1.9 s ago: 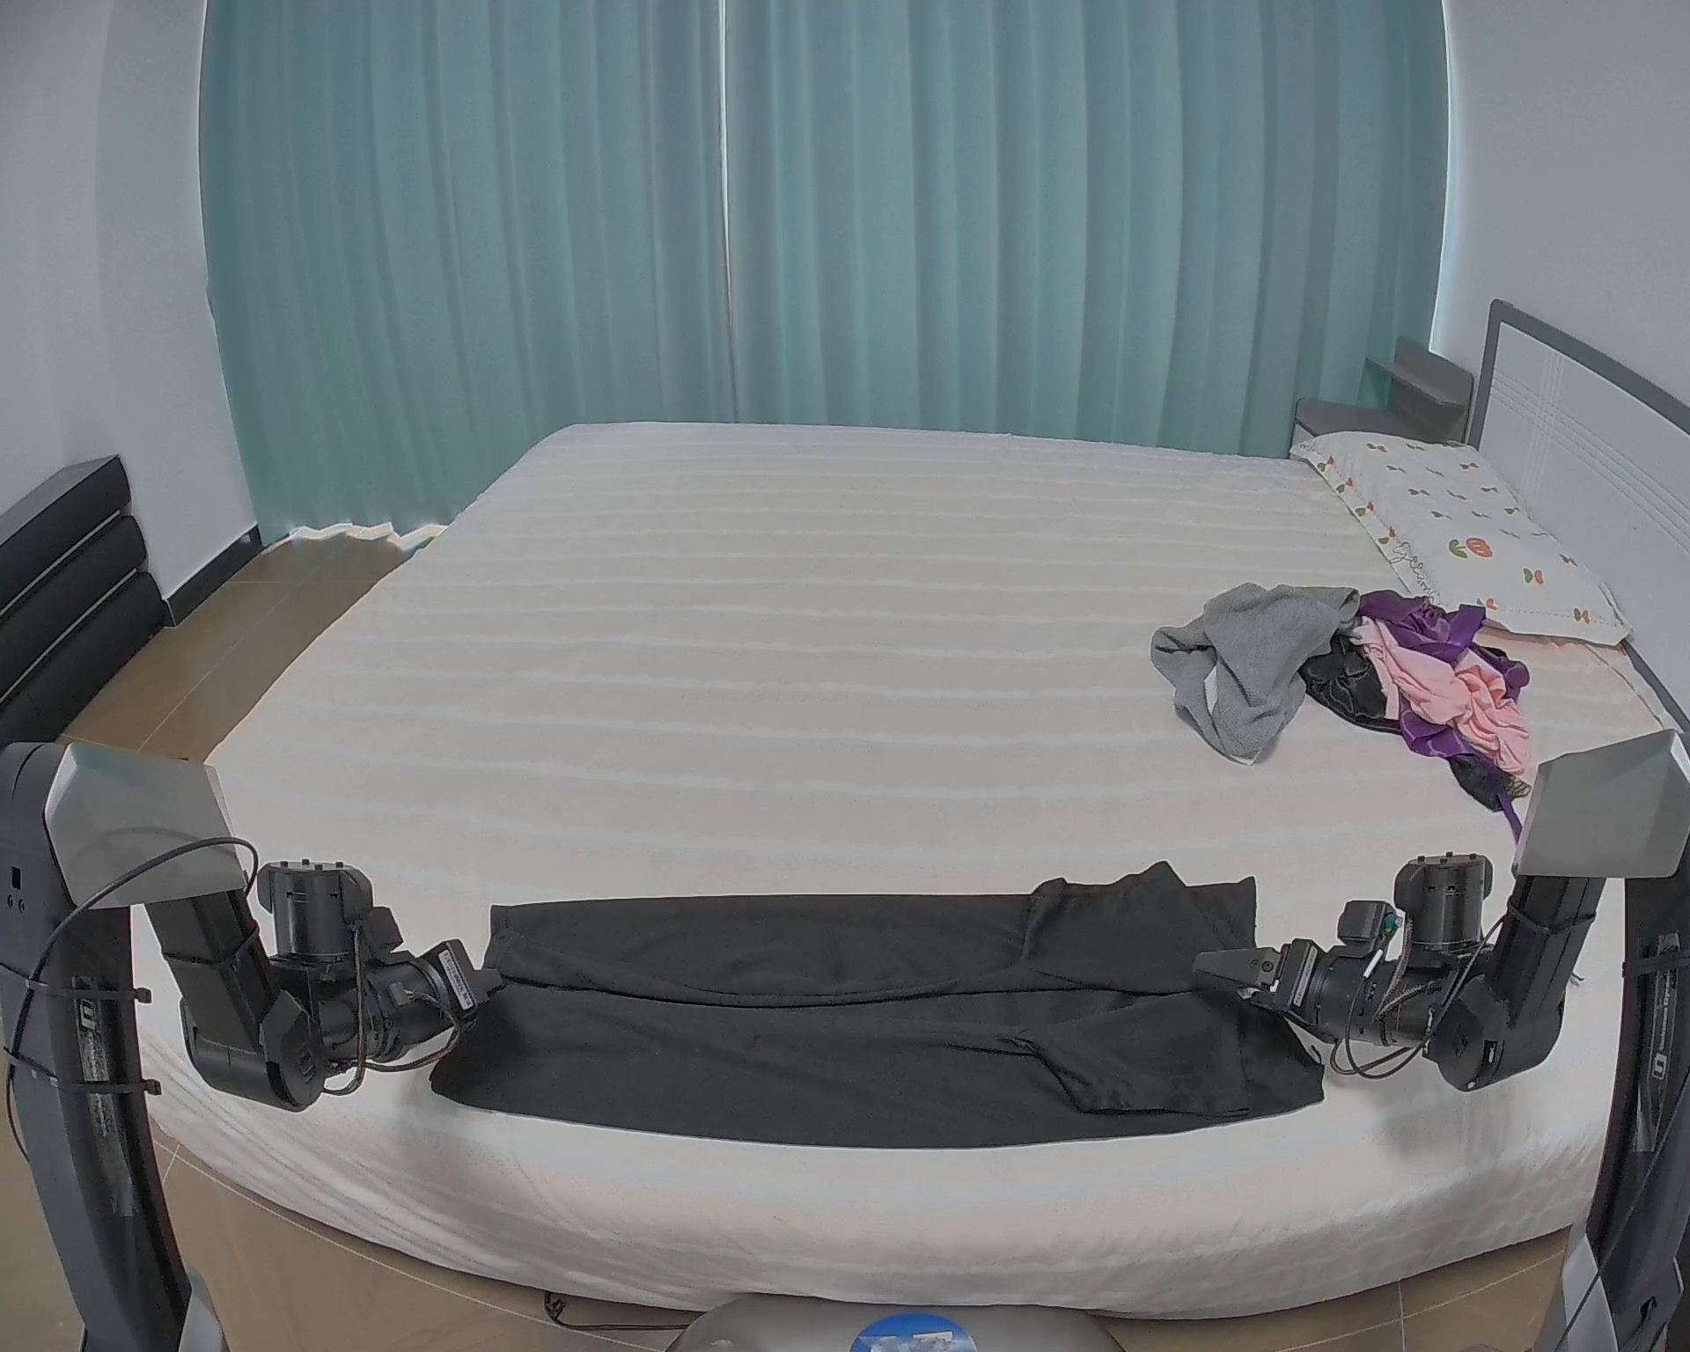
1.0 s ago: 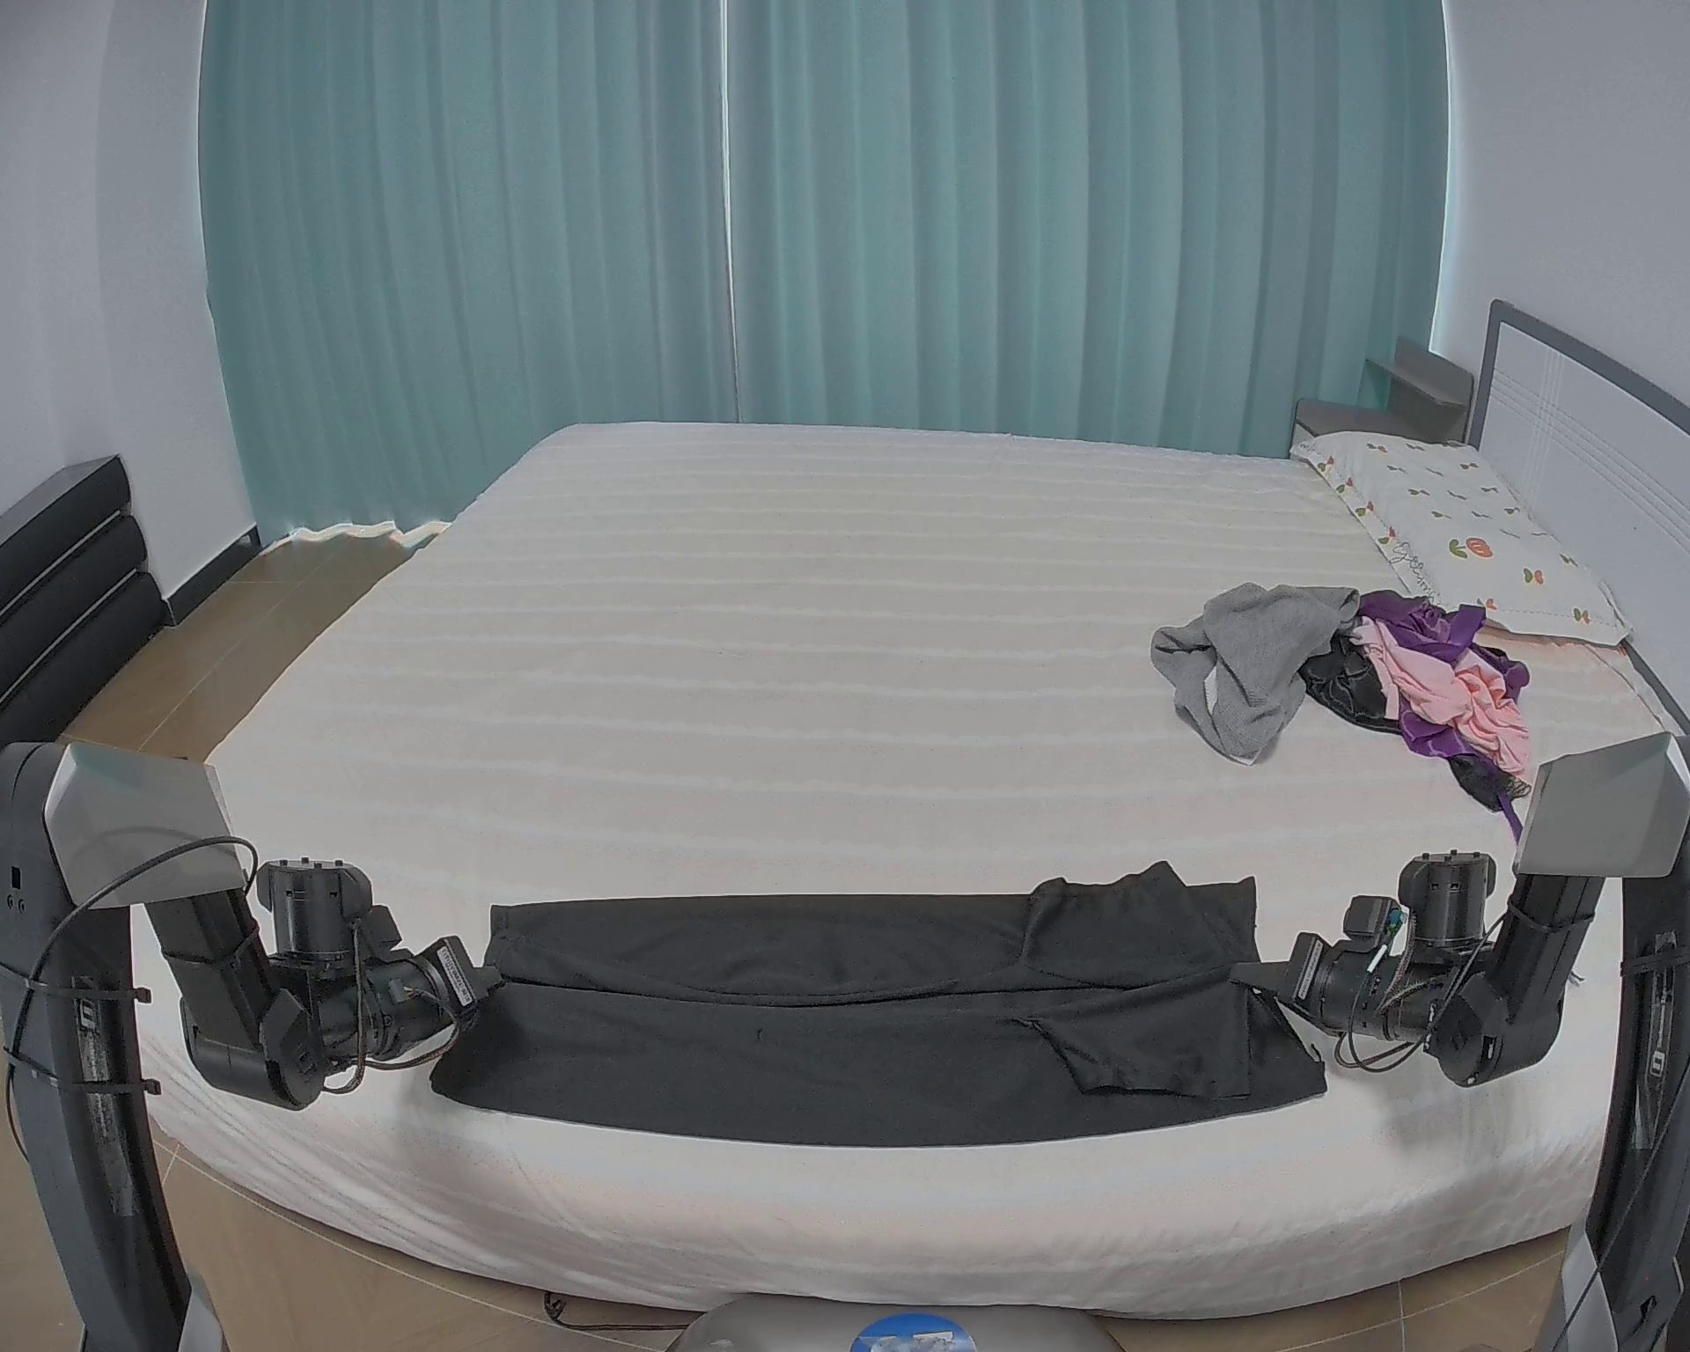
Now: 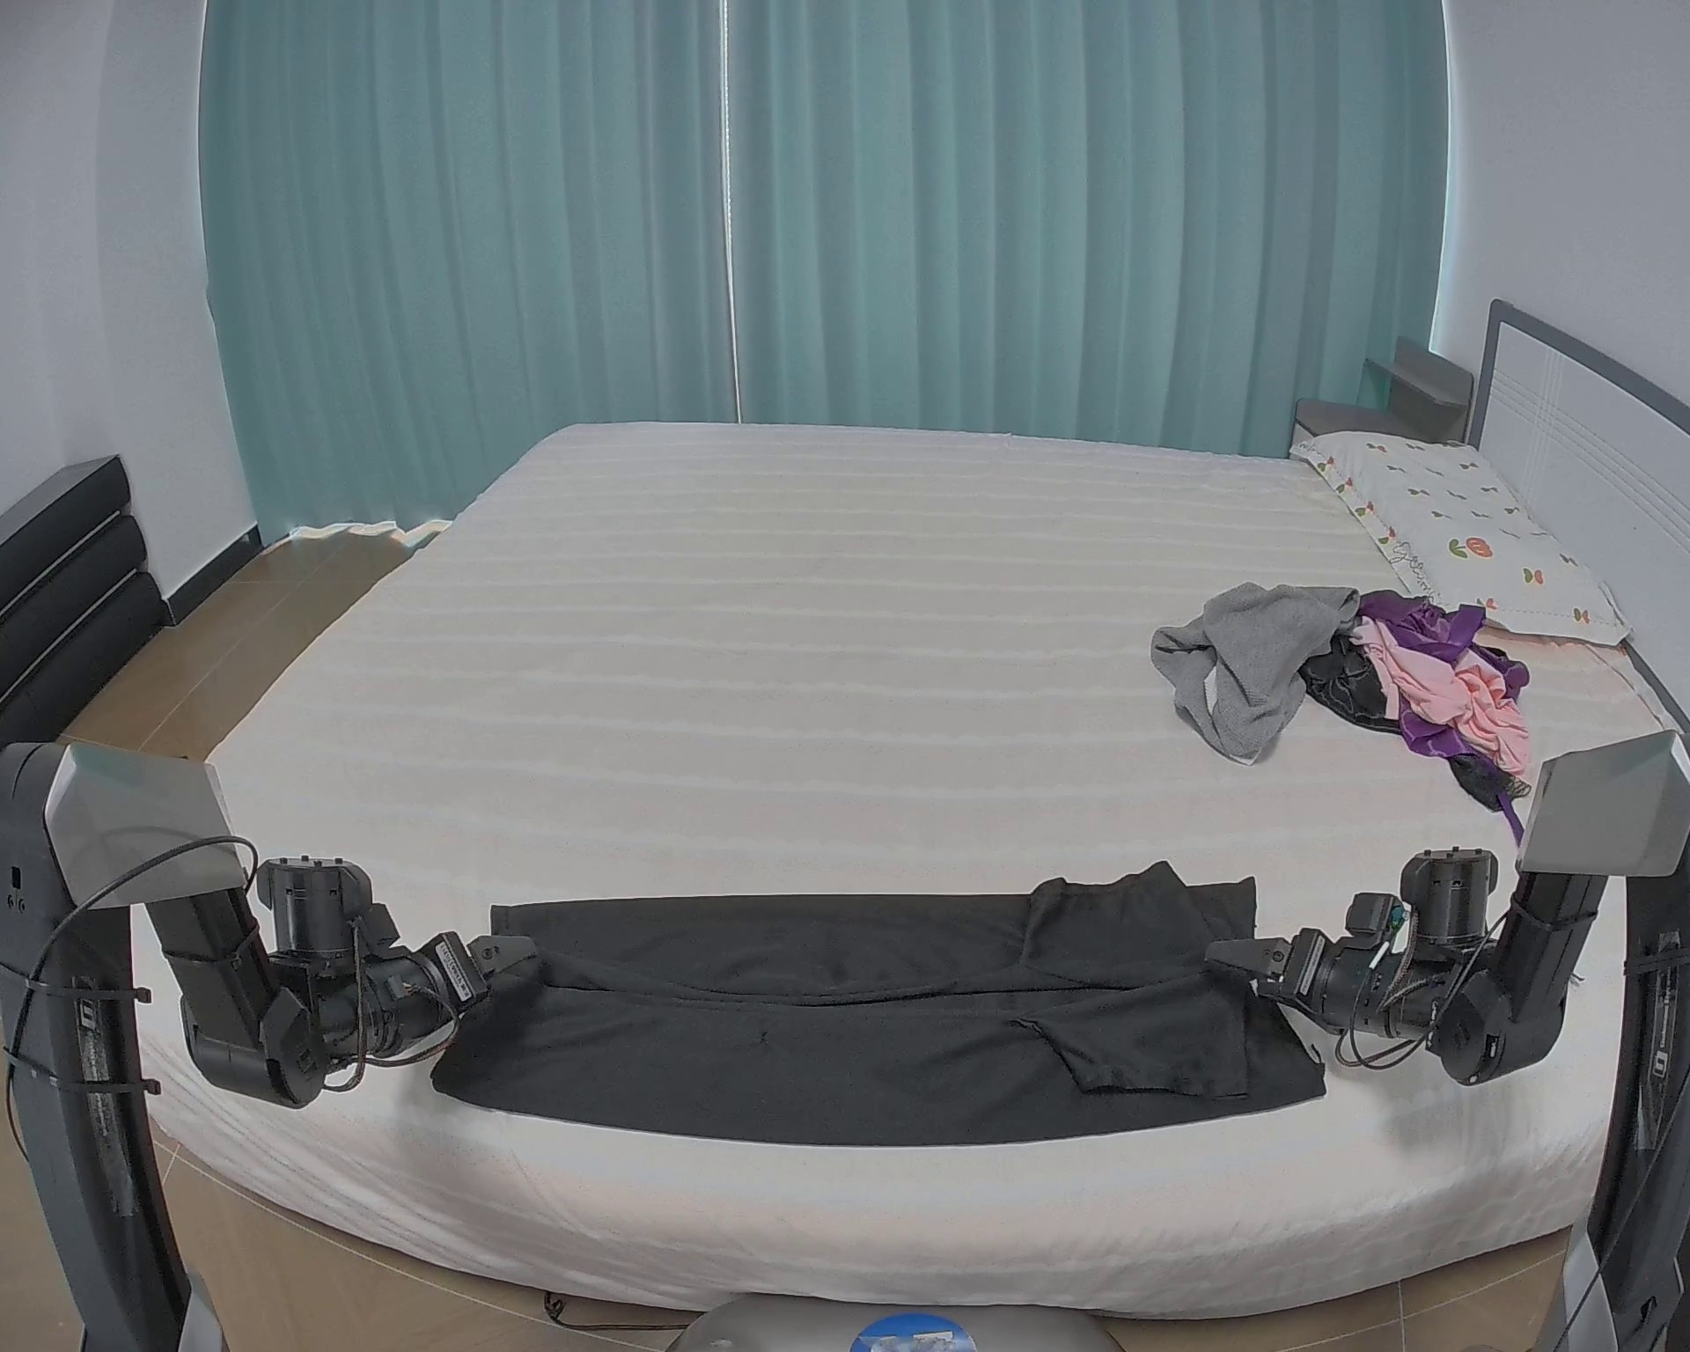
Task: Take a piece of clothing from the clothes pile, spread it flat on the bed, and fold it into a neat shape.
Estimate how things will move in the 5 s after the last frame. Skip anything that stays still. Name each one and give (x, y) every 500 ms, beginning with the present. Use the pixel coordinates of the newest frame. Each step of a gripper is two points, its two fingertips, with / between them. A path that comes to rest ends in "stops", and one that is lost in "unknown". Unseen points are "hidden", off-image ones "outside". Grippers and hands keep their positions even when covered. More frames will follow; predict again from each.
robot's left gripper: (457, 998)/(529, 949) (446, 960)/(506, 891) (471, 963)/(536, 899) (497, 949)/(501, 945) (472, 930)/(476, 926) (472, 923)/(475, 920) (464, 921)/(522, 865) (477, 914)/(543, 860) (490, 880)/(494, 877) (486, 864)/(489, 861) (485, 868)/(497, 856)
robot's right gripper: (1214, 955)/(1262, 990) (1229, 912)/(1275, 967) (1228, 912)/(1274, 967) (1226, 914)/(1273, 970) (1211, 912)/(1262, 971) (1212, 911)/(1268, 971) (1218, 910)/(1272, 974) stops

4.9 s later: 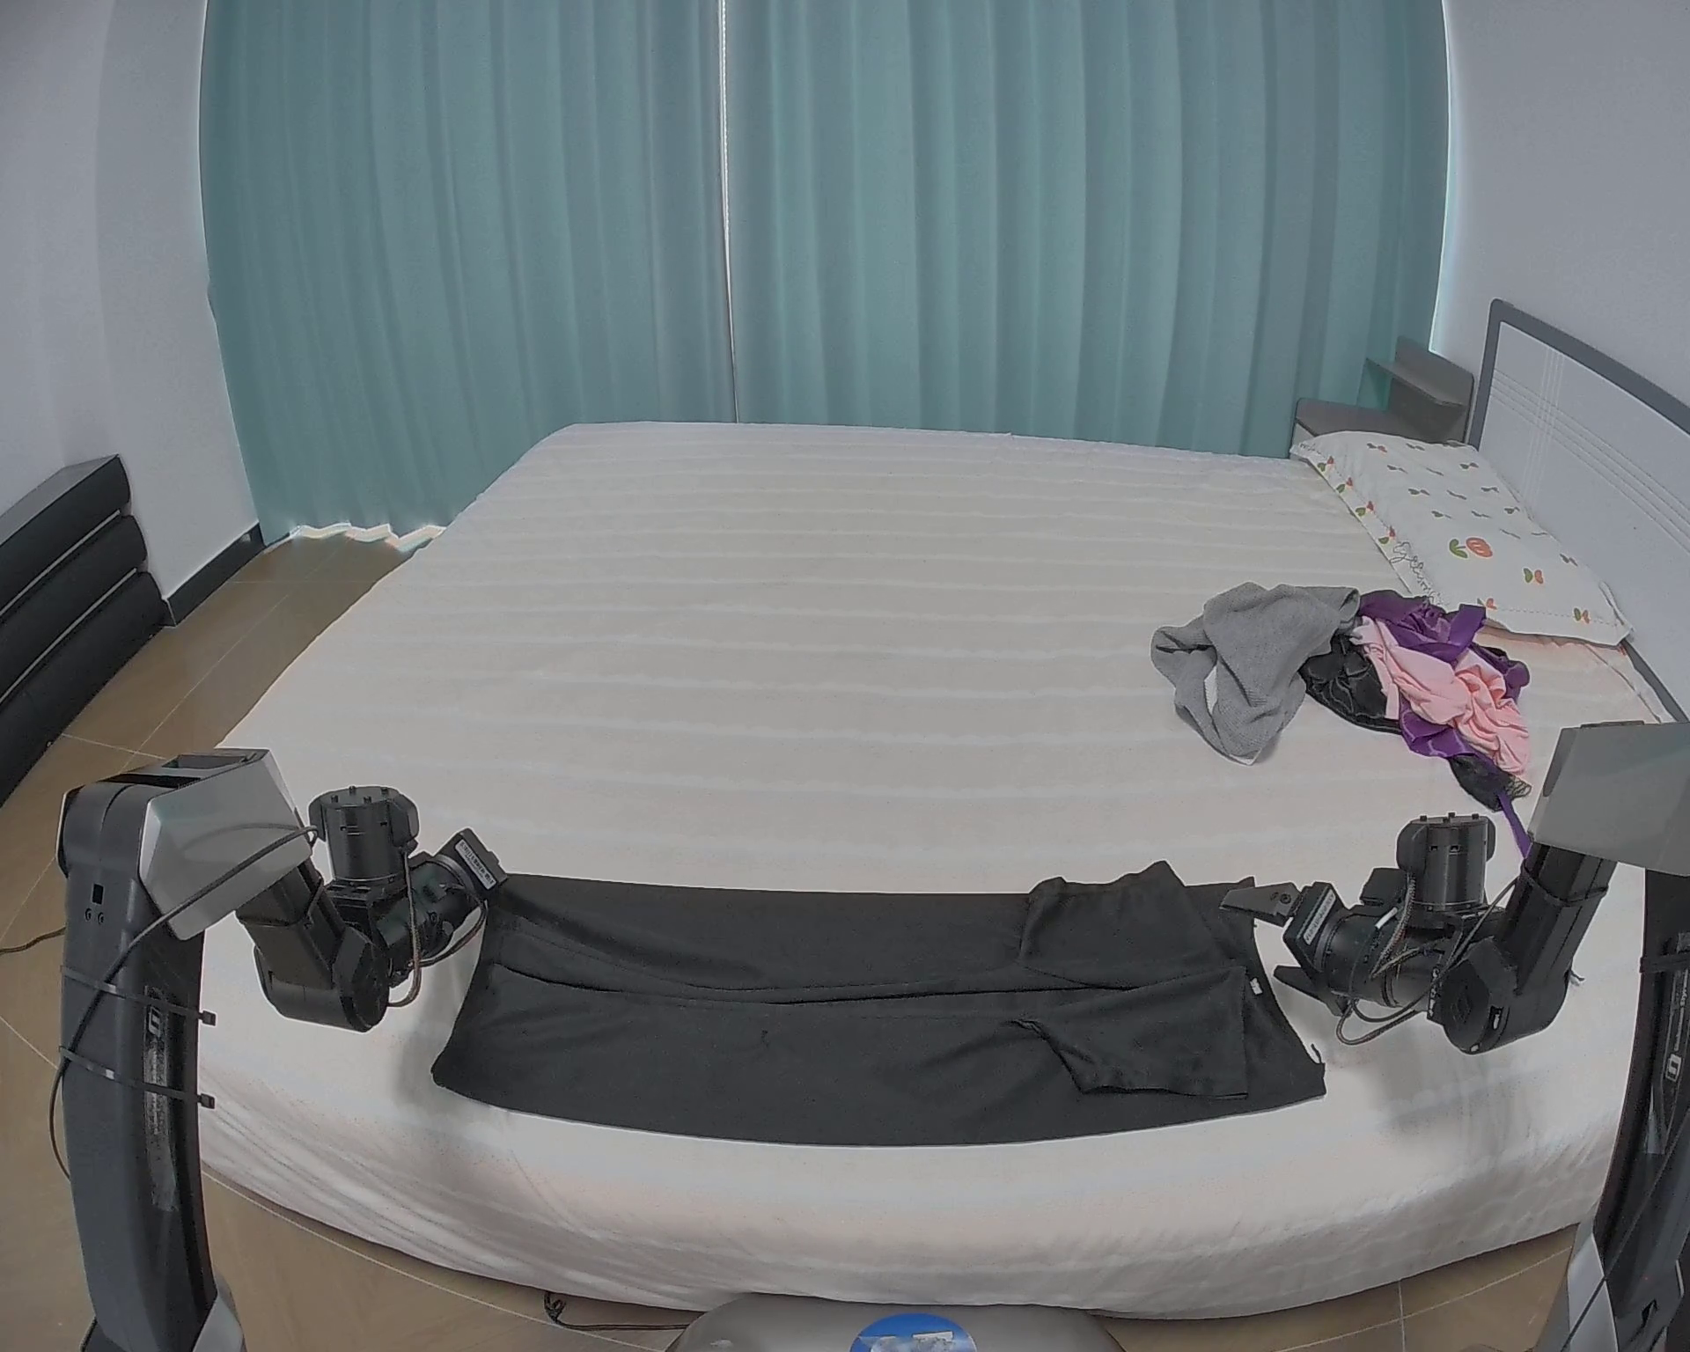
robot's left gripper: (488, 864)/(492, 861) (460, 876)/(514, 805) (509, 883)/(568, 806) (505, 958)/(570, 886) (473, 978)/(547, 910) (464, 996)/(544, 935) (498, 965)/(502, 962) (491, 944)/(495, 940) (491, 941)/(496, 938) (491, 937)/(495, 933) (479, 842)/(482, 837)
robot's right gripper: (1228, 907)/(1278, 974) (1227, 908)/(1277, 975) (1226, 909)/(1276, 976) (1227, 911)/(1277, 979) (1228, 914)/(1278, 982) (1227, 917)/(1277, 985) (1229, 912)/(1279, 980) (1211, 912)/(1265, 982) (1200, 925)/(1259, 993) (1226, 946)/(1230, 950) (1243, 837)/(1246, 842)

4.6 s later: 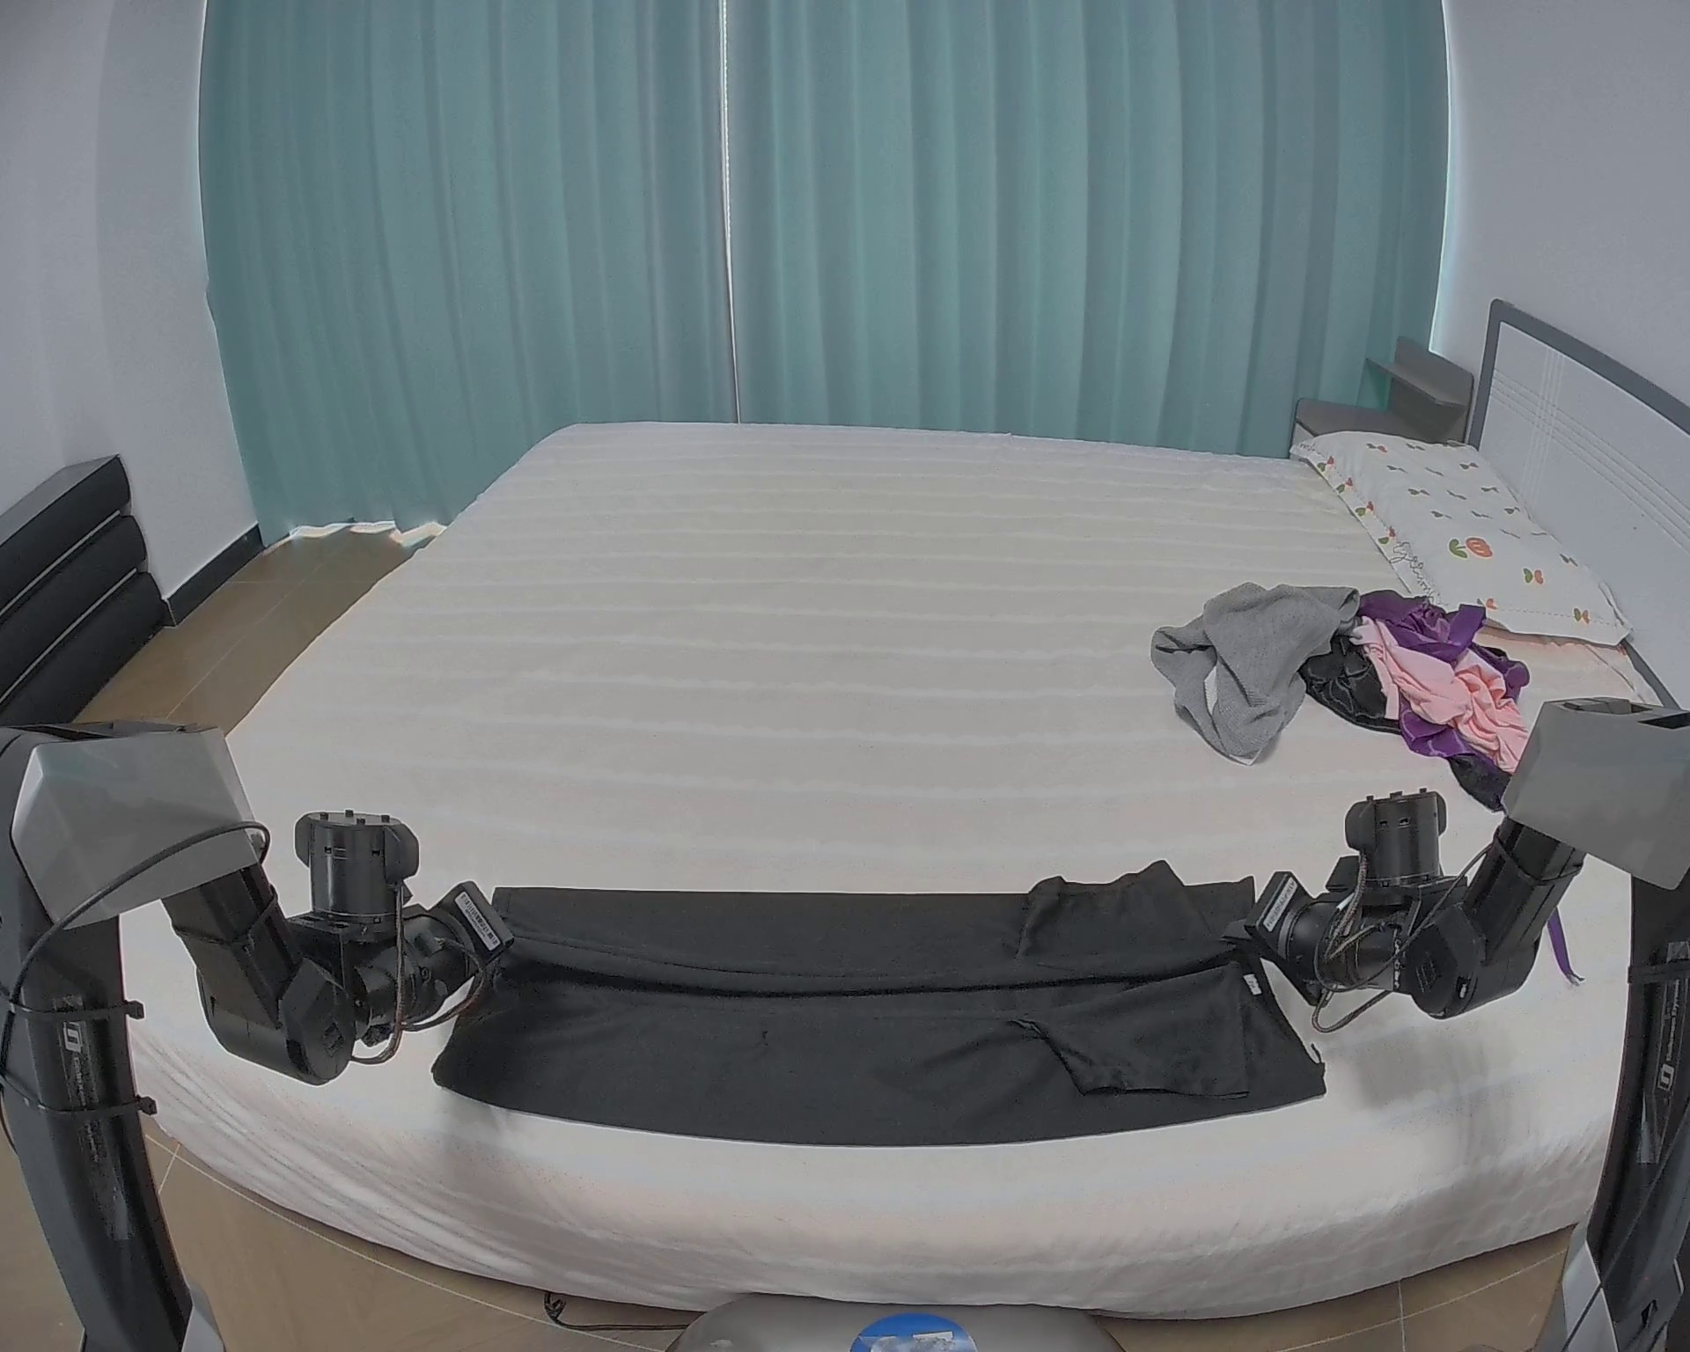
robot's left gripper: (490, 934)/(495, 930) (473, 808)/(476, 803) (472, 889)/(476, 885) (478, 955)/(482, 952) (477, 966)/(481, 963) (477, 985)/(482, 983) (448, 1011)/(522, 966) (433, 973)/(504, 907) (450, 922)/(514, 851) (493, 913)/(522, 886) (498, 893)/(501, 889)
robot's right gripper: (1230, 939)/(1233, 942) (1249, 818)/(1251, 823) (1253, 882)/(1256, 886) (1250, 938)/(1253, 942) (1250, 945)/(1254, 948) (1250, 959)/(1254, 962) (1225, 956)/(1262, 988) (1251, 883)/(1305, 949) (1244, 877)/(1292, 949) stops

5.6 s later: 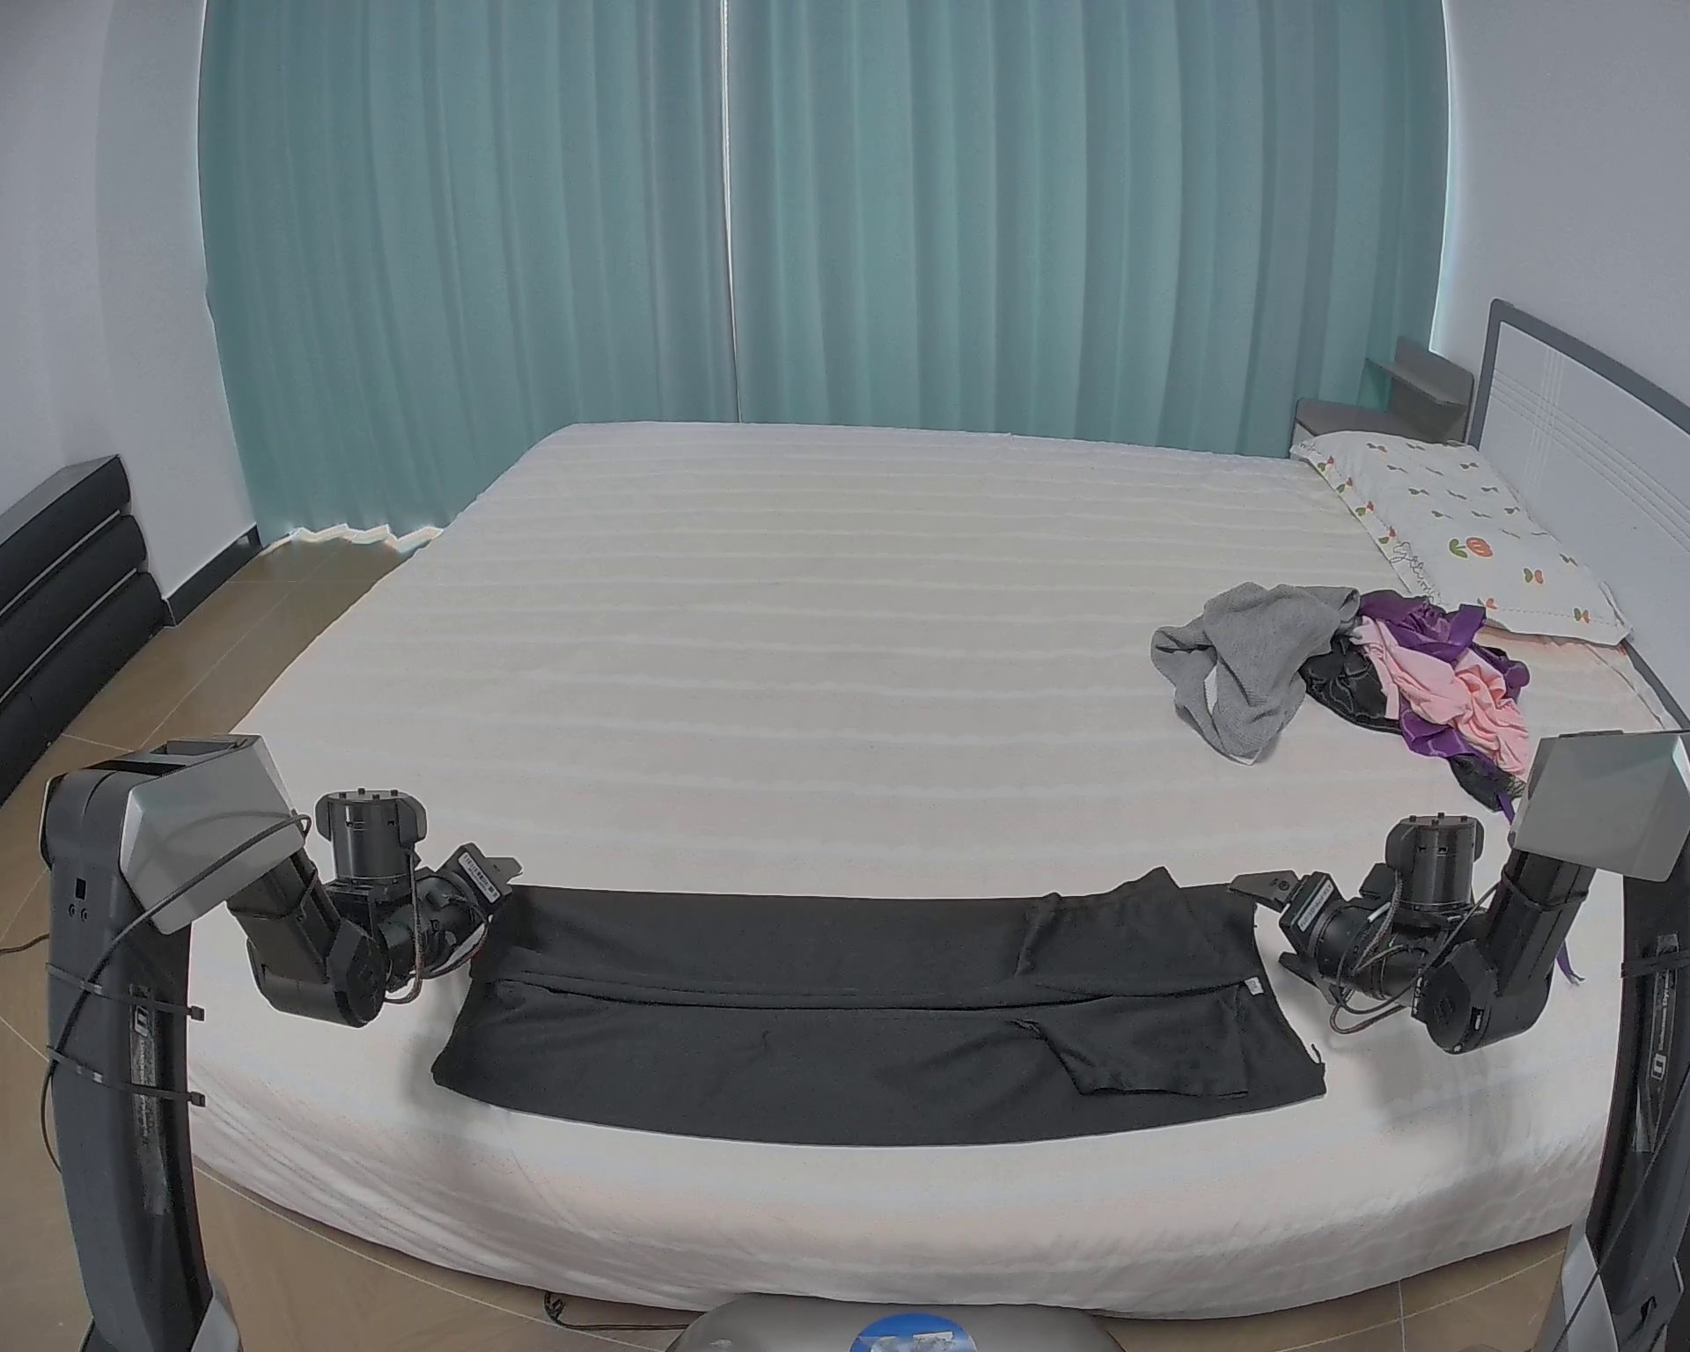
black shirt: (882, 1011) (882, 1011) (882, 1011) (882, 1011) (882, 1008) (882, 994) (882, 980) stops
robot's left gripper: (478, 907)/(515, 870) (467, 922)/(524, 850) (465, 921)/(521, 847) (466, 922)/(526, 853) (460, 938)/(519, 867) (465, 933)/(528, 867) (488, 924)/(560, 886) (473, 918)/(553, 891) (486, 933)/(568, 911) stops
robot's right gripper: (1236, 891)/(1284, 961) (1218, 851)/(1266, 917) (1232, 895)/(1240, 903) (1241, 893)/(1246, 898) (1244, 844)/(1287, 913) (1265, 832)/(1303, 905) (1259, 841)/(1300, 911) (1253, 848)/(1295, 916) stops

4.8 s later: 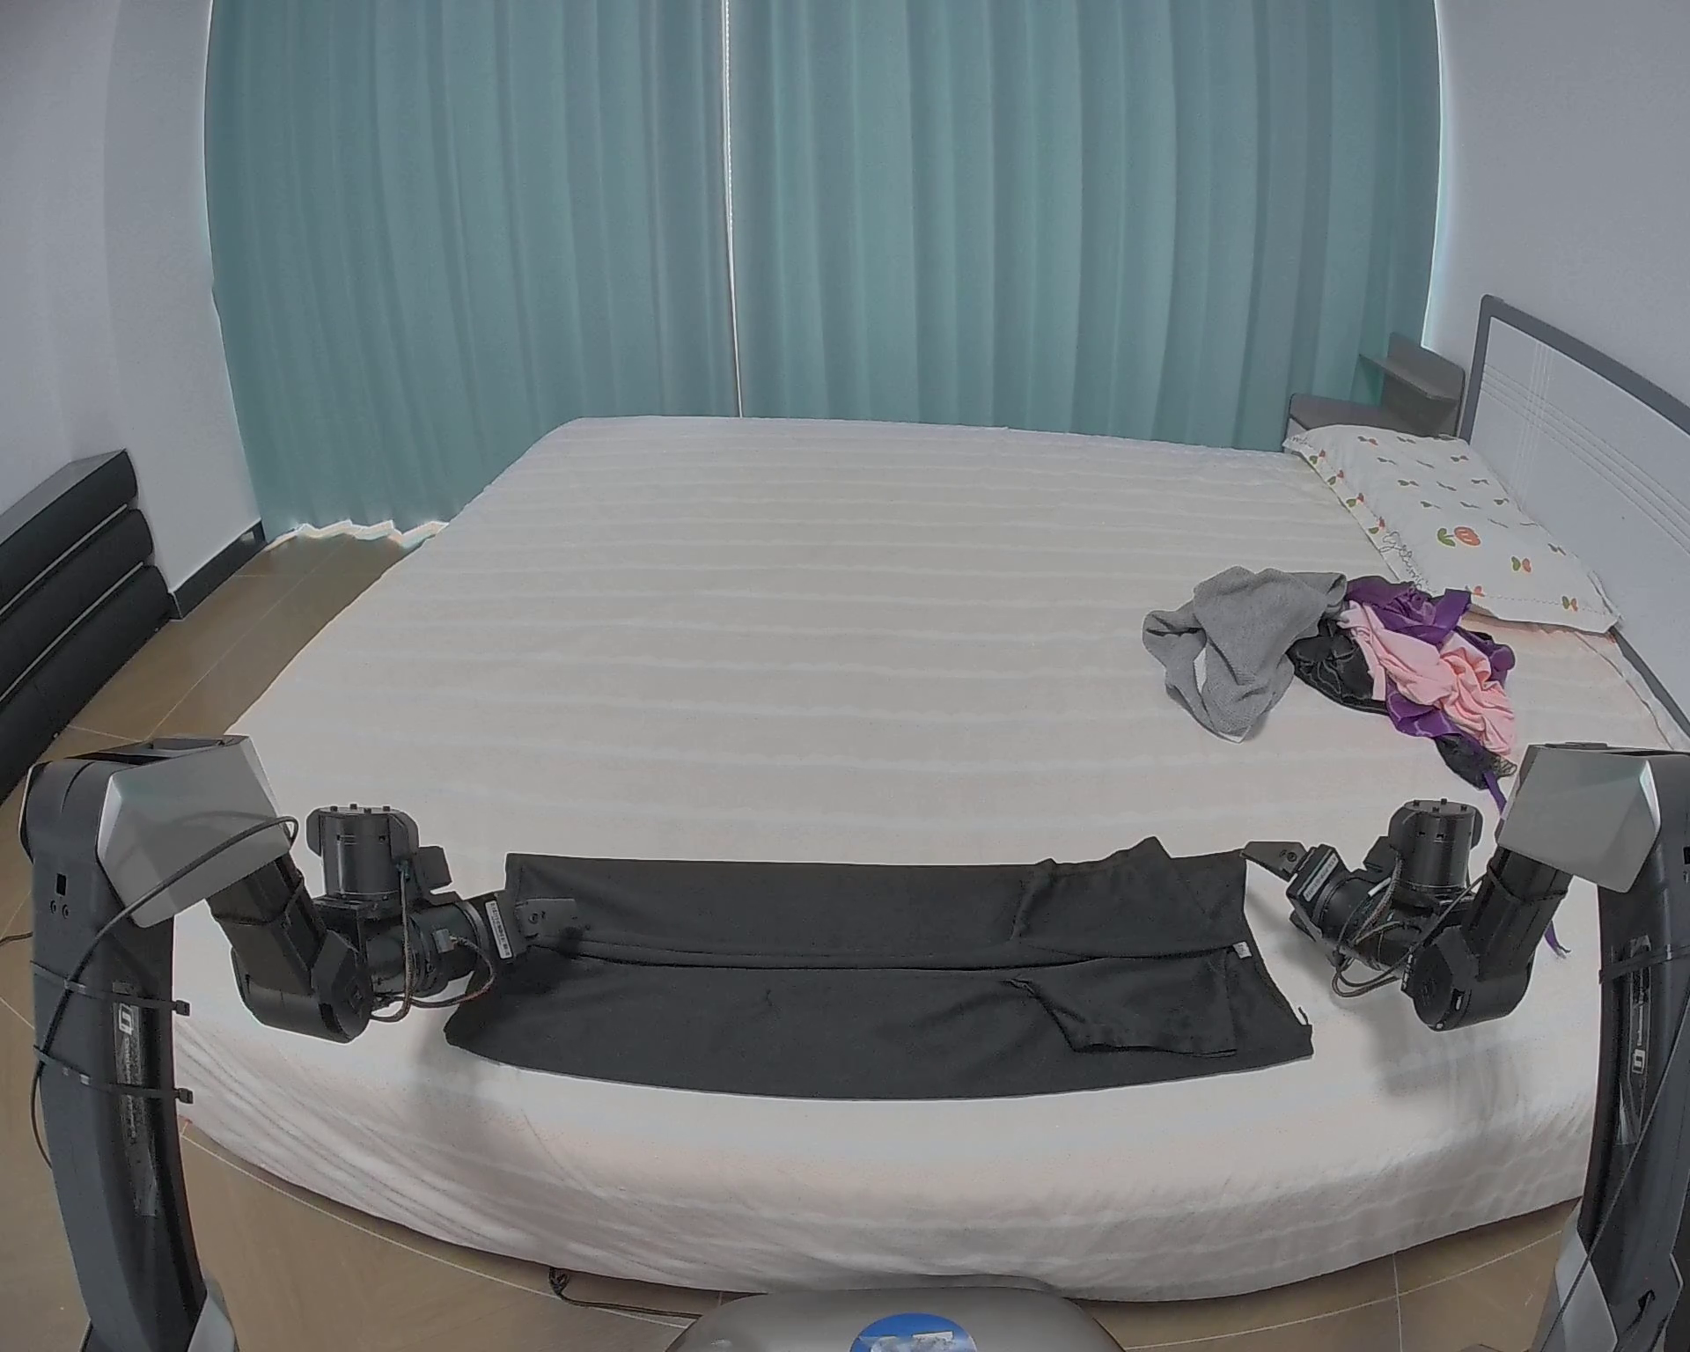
black shirt: (882, 972) (882, 972) (882, 972) (879, 960) (876, 946) (847, 942) (788, 944) (736, 951) (695, 960) (680, 965) (681, 966)
robot's left gripper: (489, 931)/(571, 910) (527, 935)/(539, 932) (526, 917)/(532, 916) (532, 908)/(538, 906) (547, 882)/(553, 879) (563, 855)/(569, 852) (621, 809)/(628, 806) (711, 796)/(719, 793) (774, 813)/(782, 811) (735, 843)/(843, 803) (671, 861)/(764, 791)

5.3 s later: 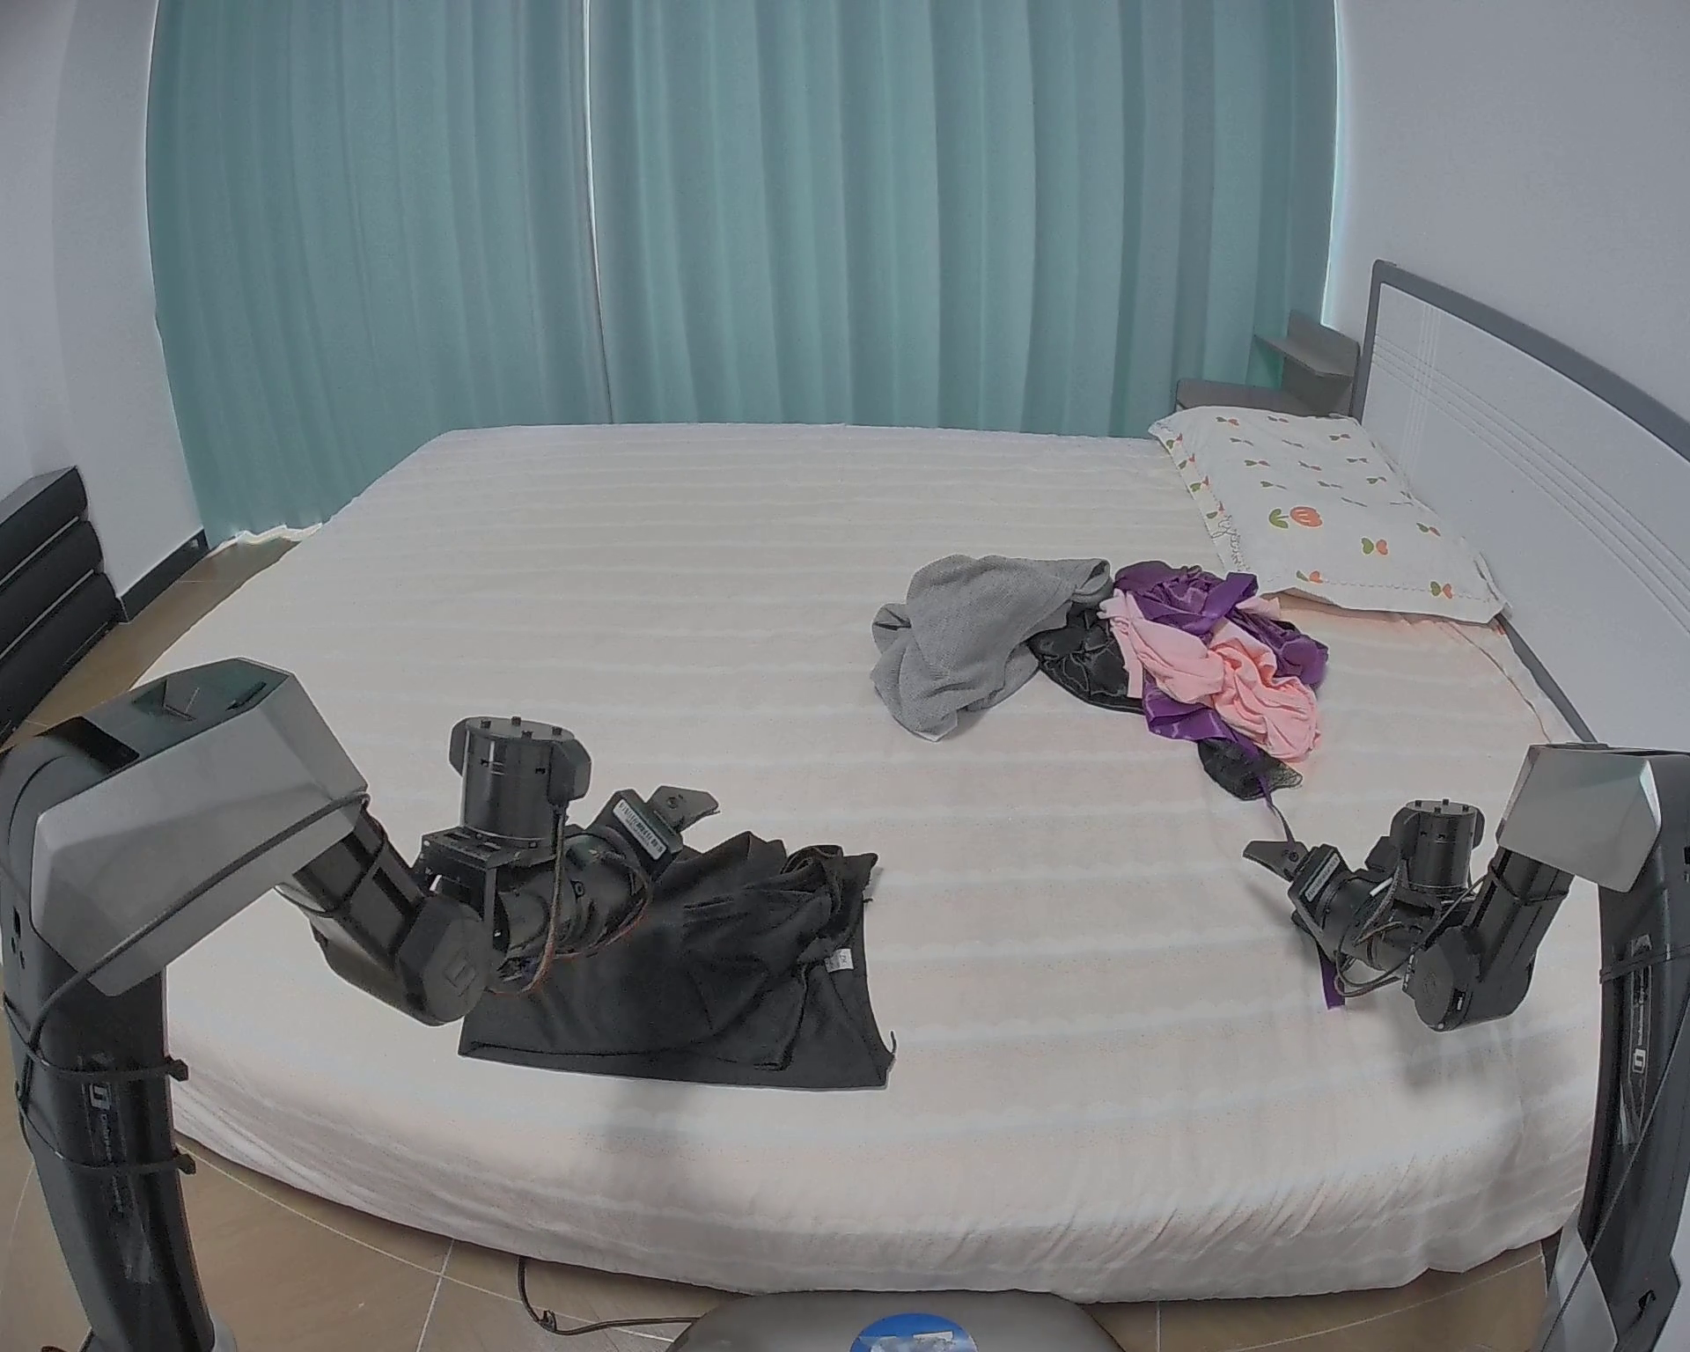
black shirt: (681, 966) (745, 969) (854, 969) (953, 973) (1019, 981) (1046, 985) stops
robot's left gripper: (631, 895)/(704, 807) (591, 937)/(643, 843) (589, 944)/(641, 850) (591, 944)/(643, 851) (598, 946)/(652, 853) stops
robot's right gripper: (1249, 856)/(1293, 921) (1248, 856)/(1294, 921) (1247, 857)/(1293, 922) (1166, 868)/(1229, 931) (1074, 923)/(1176, 956) (1065, 935)/(1174, 953) (1108, 963)/(1217, 973) (1215, 990)/(1321, 998) (1163, 932)/(1266, 954) (1122, 969)/(1228, 980) (1228, 1006)/(1329, 1015)

